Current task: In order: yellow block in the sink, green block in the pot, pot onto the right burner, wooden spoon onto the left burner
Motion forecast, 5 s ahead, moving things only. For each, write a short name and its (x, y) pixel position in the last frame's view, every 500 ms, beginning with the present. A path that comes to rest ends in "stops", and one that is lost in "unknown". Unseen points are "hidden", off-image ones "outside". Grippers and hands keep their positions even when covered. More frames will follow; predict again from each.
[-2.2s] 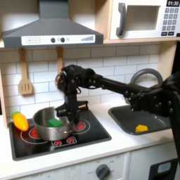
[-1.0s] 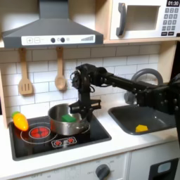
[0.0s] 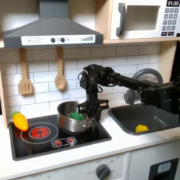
gripper: (94, 117) (94, 110) (94, 95) (97, 85) (94, 79) (85, 69) (84, 69) (77, 60) (72, 58) (68, 51) (69, 44)

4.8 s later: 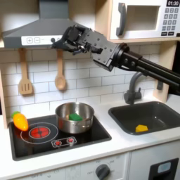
gripper: (67, 46) (68, 43) (67, 41) (66, 40) (68, 40) (73, 37) (67, 50) (67, 62) (64, 65) (63, 66) (60, 74)

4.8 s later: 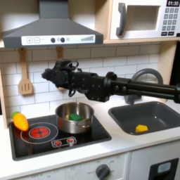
gripper: (59, 72) (62, 76) (63, 77) (61, 78) (61, 77) (60, 71) (59, 70) (60, 69) (60, 67) (59, 66) (59, 65)

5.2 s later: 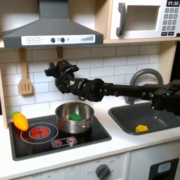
wooden spoon: (60, 69) (61, 69) (61, 69) (61, 69) (61, 69) (61, 68) (65, 67) (71, 67) (71, 78) (70, 86) (70, 92)
gripper: (59, 65) (58, 65) (60, 65) (60, 64) (61, 64) (61, 63) (64, 60) (71, 60) (72, 72) (68, 79) (67, 92)

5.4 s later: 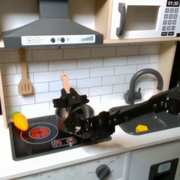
steel pot: (75, 118) (73, 119) (71, 119) stops
wooden spoon: (70, 98) (62, 94) (64, 92) (72, 93) (69, 92) (61, 88) (66, 92) (73, 93) (67, 90) (62, 87) (59, 81)
gripper: (68, 93) (56, 89) (63, 88) (76, 89) (66, 88) (57, 84) (64, 87) (74, 89) (67, 88) (59, 84) (56, 76)

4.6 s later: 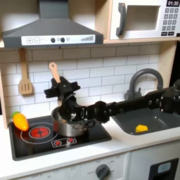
wooden spoon: (60, 86) (58, 79) (59, 73) (62, 69) (63, 66) (64, 66) (64, 70) (64, 76) (58, 79) (44, 82) (41, 81)
gripper: (59, 82) (55, 75) (58, 69) (61, 65) (63, 62) (63, 62) (64, 67) (63, 73) (58, 76) (42, 78) (40, 80)

